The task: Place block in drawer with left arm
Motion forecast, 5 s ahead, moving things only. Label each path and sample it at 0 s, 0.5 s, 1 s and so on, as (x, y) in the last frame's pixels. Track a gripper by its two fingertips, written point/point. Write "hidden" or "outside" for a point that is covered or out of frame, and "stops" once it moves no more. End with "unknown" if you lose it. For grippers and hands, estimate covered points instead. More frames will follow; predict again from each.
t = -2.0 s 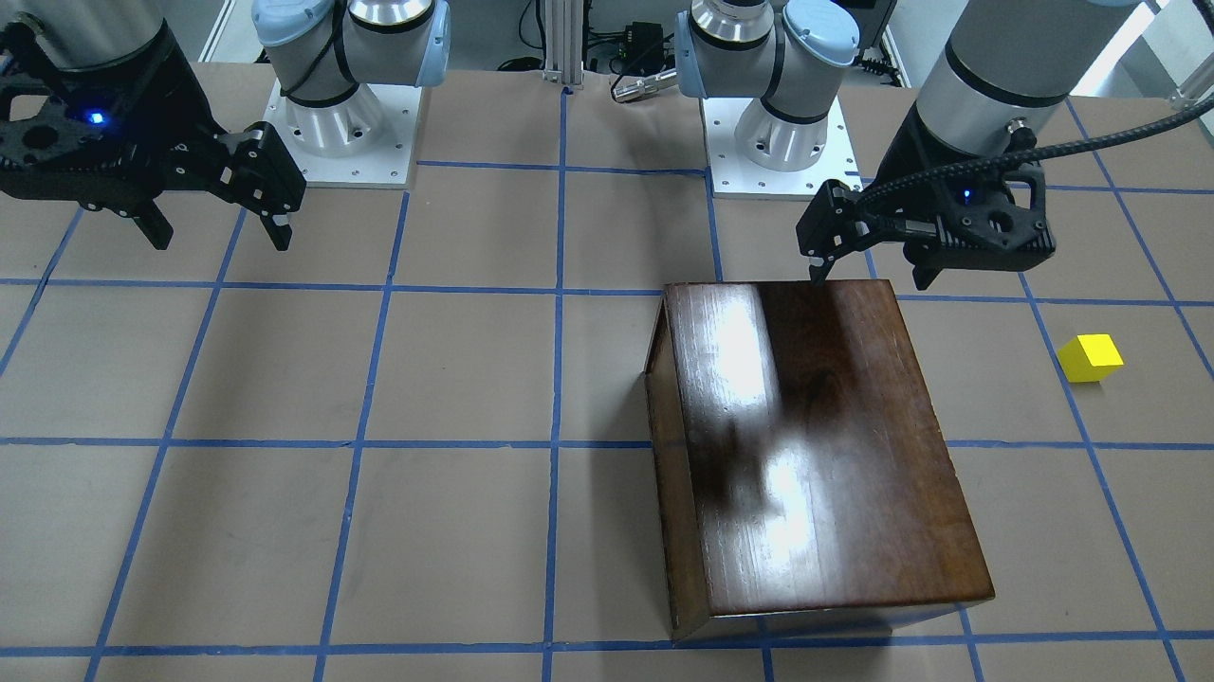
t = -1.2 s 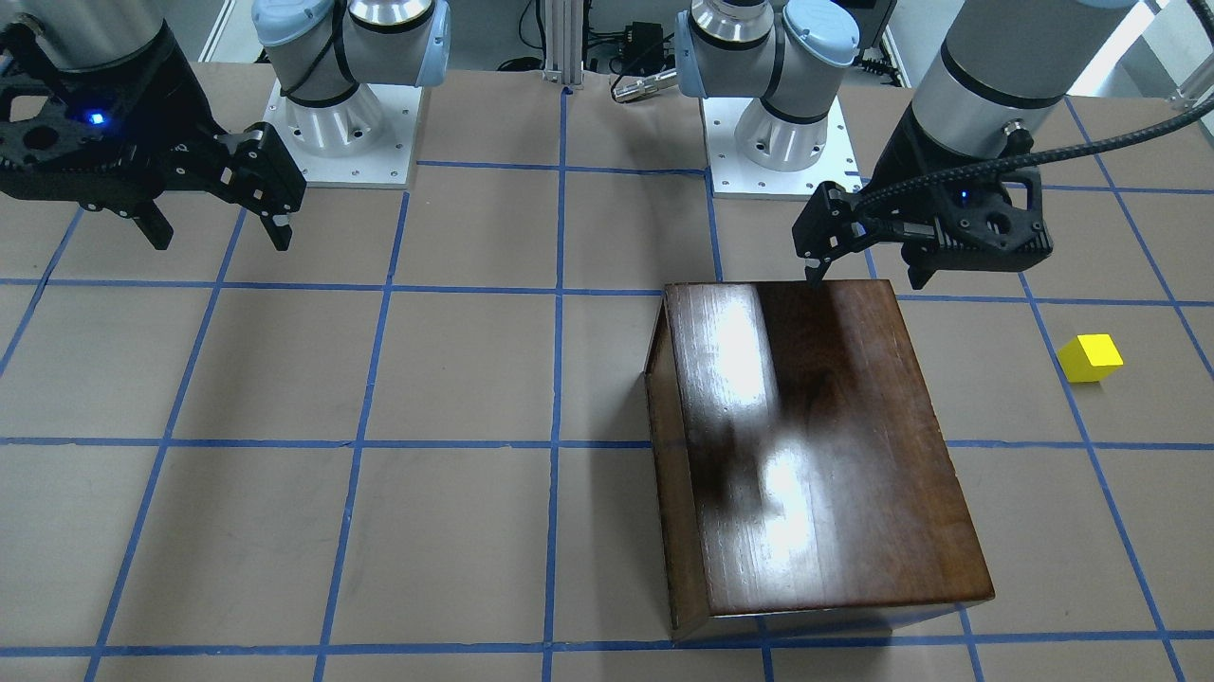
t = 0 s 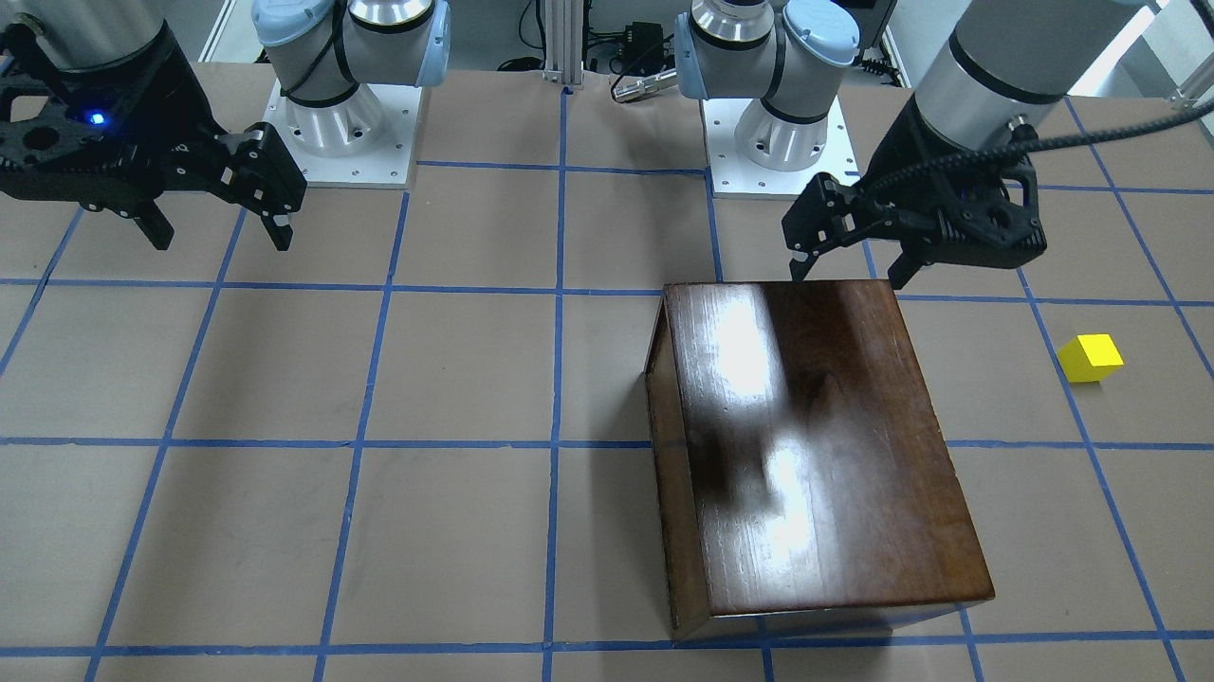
robot's left gripper: (893, 288)/(804, 282) (1036, 318)/(956, 319) (1076, 351)/(1010, 350) (1049, 408)/(987, 402) (1020, 415)/(963, 411) (1010, 427)/(955, 424) (999, 439)/(947, 434) (989, 444)/(939, 439) (983, 447)/(933, 442) (976, 451)/(927, 445) (969, 451)/(921, 446)

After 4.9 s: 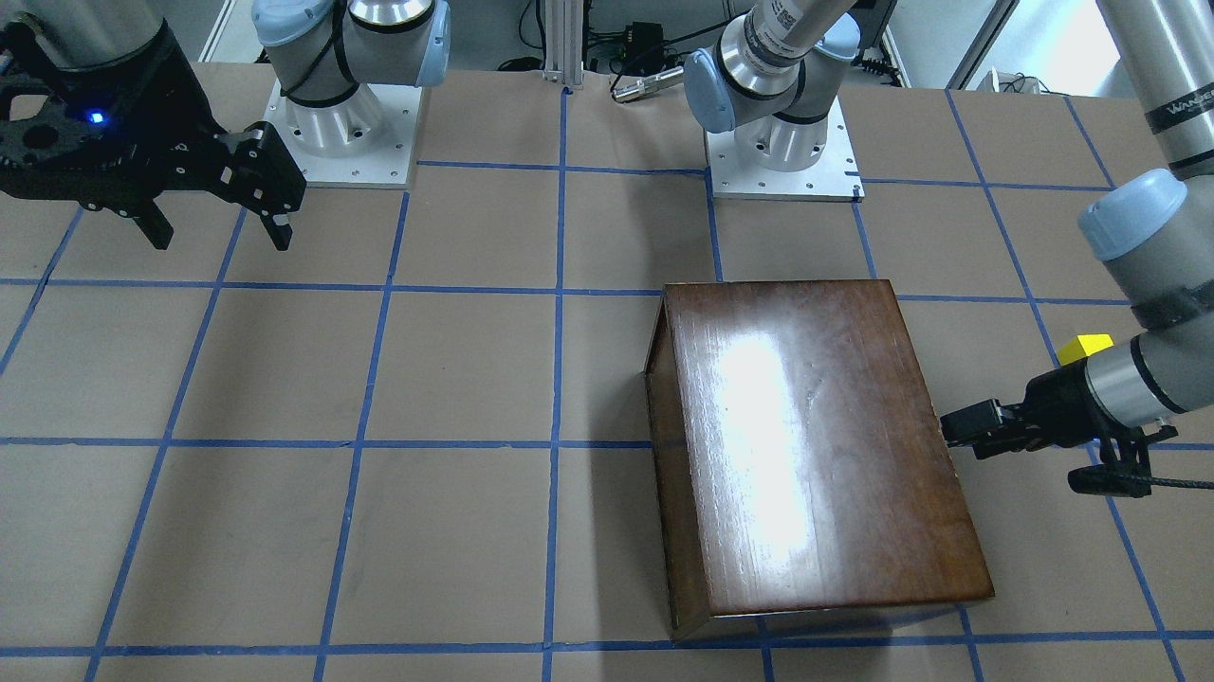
wooden drawer with pale interior: hidden hidden hidden hidden hidden (865, 441) (881, 441) (897, 441) (910, 441) (920, 441) (929, 441)
robot's left gripper: (970, 451)/(922, 446) (965, 452)/(917, 447) (967, 454)/(919, 448) (981, 447)/(930, 443) (994, 444)/(941, 441) (1006, 437)/(952, 435) (1027, 432)/(975, 432) (1039, 430)/(987, 431) (1054, 429)/(1002, 430) (1067, 428)/(1015, 429) (1084, 427)/(1031, 428)

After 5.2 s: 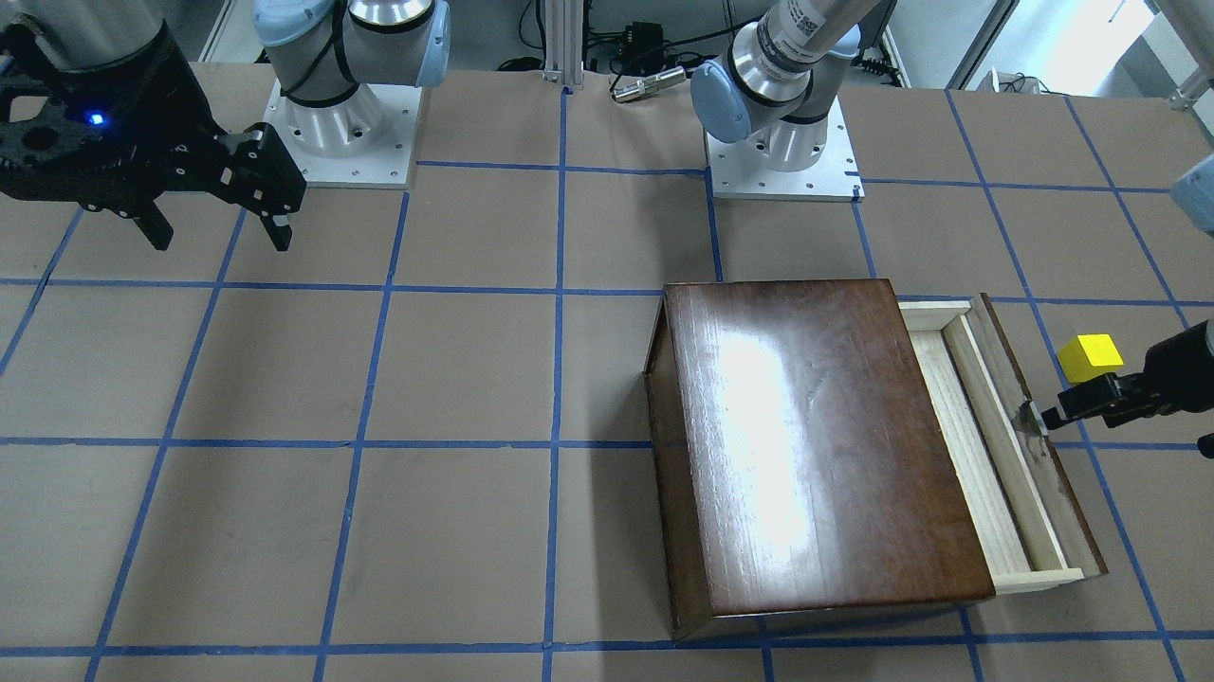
robot's left gripper: (1098, 422)/(1043, 424) (1144, 403)/(1082, 395) (1184, 373)/(1117, 343) (1173, 376)/(1112, 331) (1150, 386)/(1100, 335) (1137, 373)/(1095, 322) (1124, 375)/(1087, 324) (1112, 376)/(1078, 324) (1102, 378)/(1069, 327) stops

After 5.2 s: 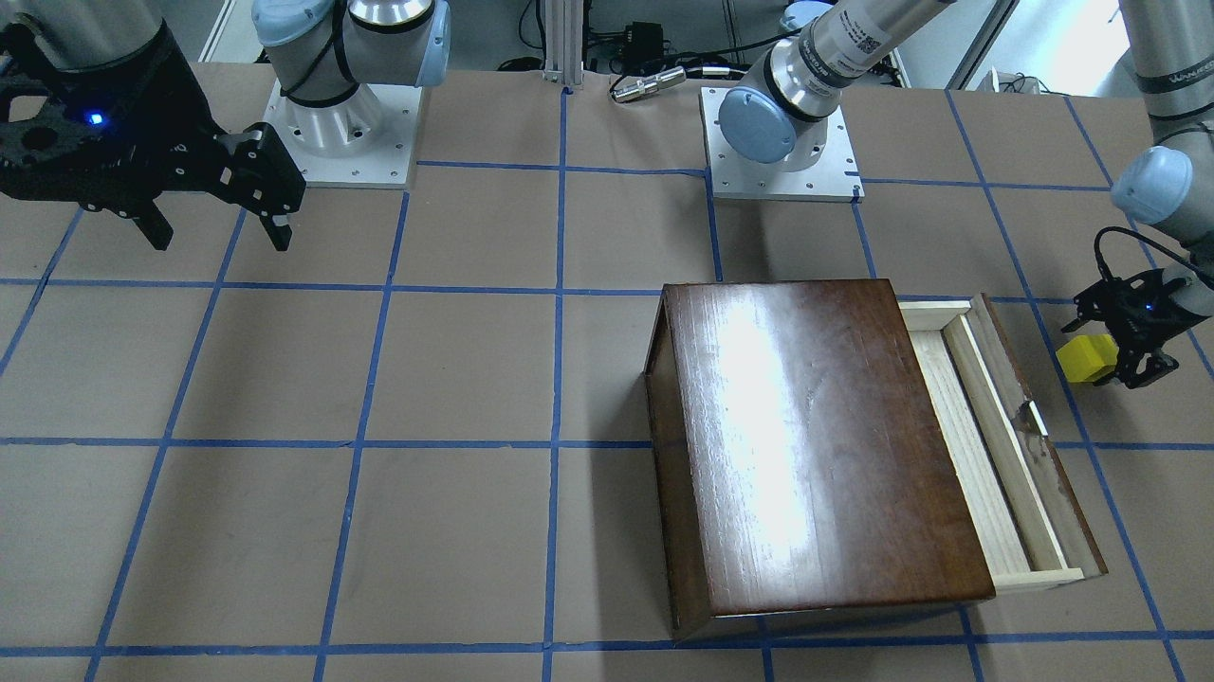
yellow block: (1089, 358) (1087, 356) (1093, 354) (1100, 351) (1117, 346) (1162, 336) (1156, 347) (1102, 378) (1067, 397) (1029, 413) (990, 428)
robot's left gripper: (1096, 382)/(1066, 332) (1091, 381)/(1066, 338) (1085, 377)/(1068, 347) (1087, 377)/(1071, 347) (1121, 369)/(1104, 339) (1181, 360)/(1163, 324) (1163, 383)/(1146, 341) (1094, 419)/(1076, 374) (1060, 442)/(1040, 396) (1020, 462)/(1000, 416) (985, 464)/(969, 419)

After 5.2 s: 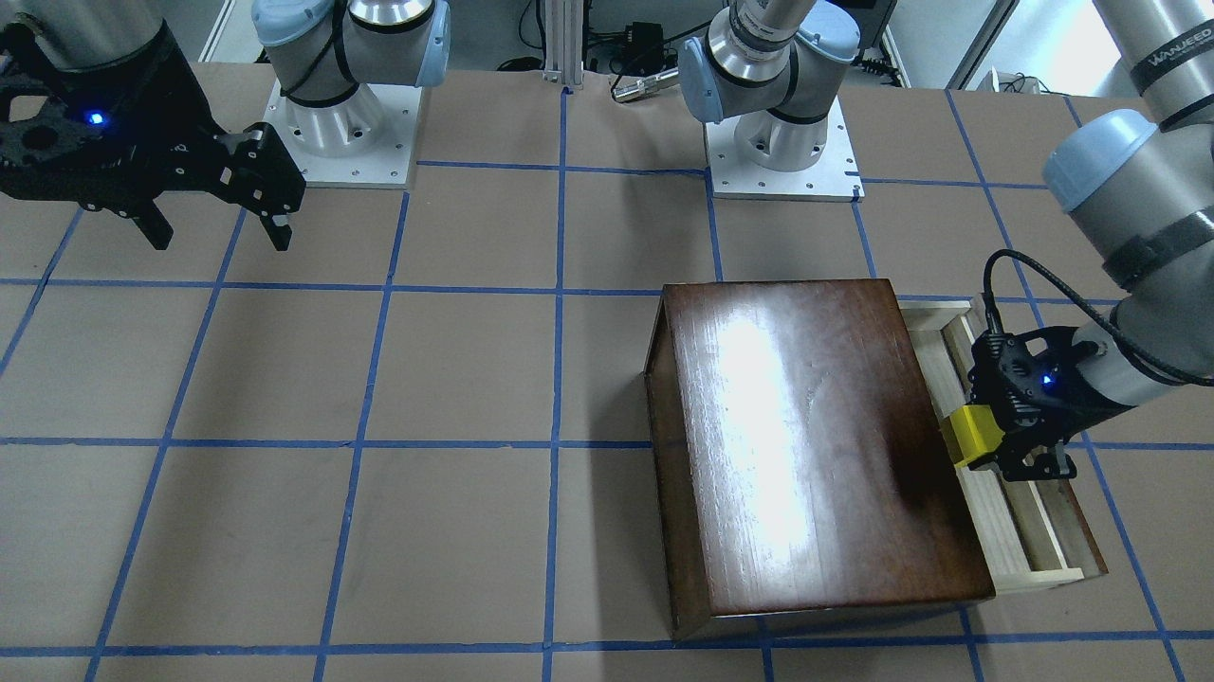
robot's left gripper: (973, 463)/(958, 418) (973, 466)/(958, 422) (969, 462)/(955, 418) (963, 460)/(949, 417) (971, 468)/(950, 406) (1008, 453)/(975, 393) (1045, 421)/(980, 363) (991, 395)/(904, 340) (942, 365)/(846, 336) (891, 332)/(796, 329) (874, 295)/(783, 301)

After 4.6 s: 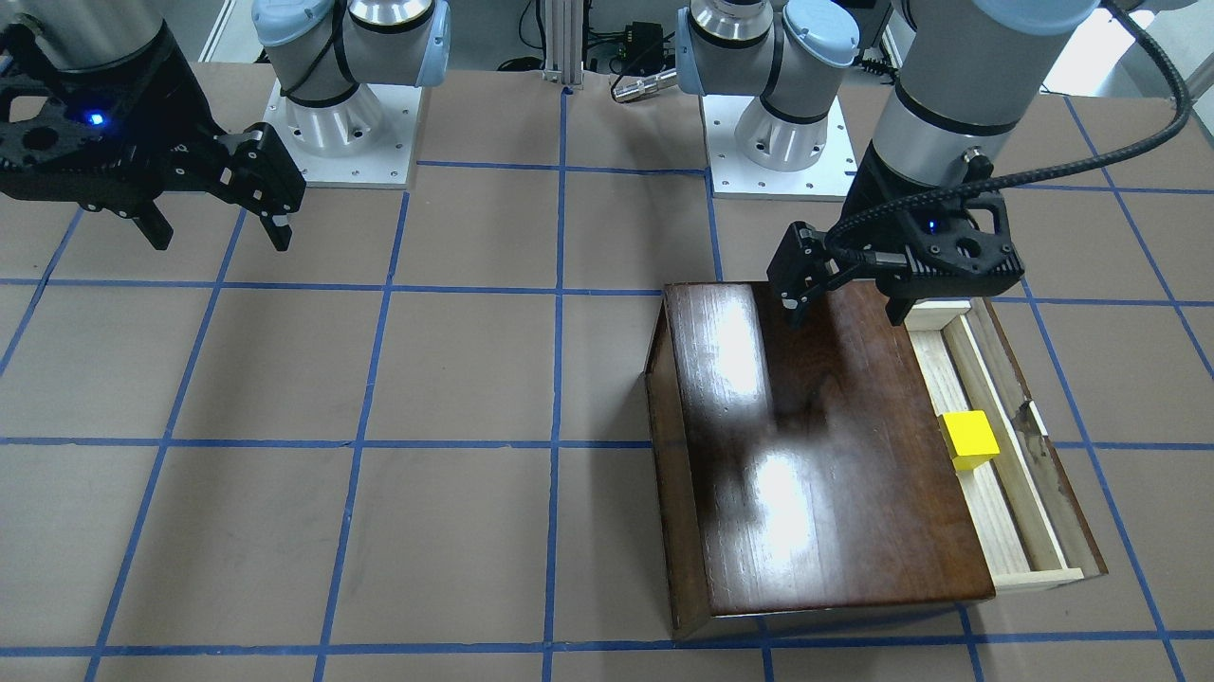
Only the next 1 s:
robot's left gripper: (886, 324)/(792, 325) (872, 291)/(782, 298) (864, 294)/(776, 301)

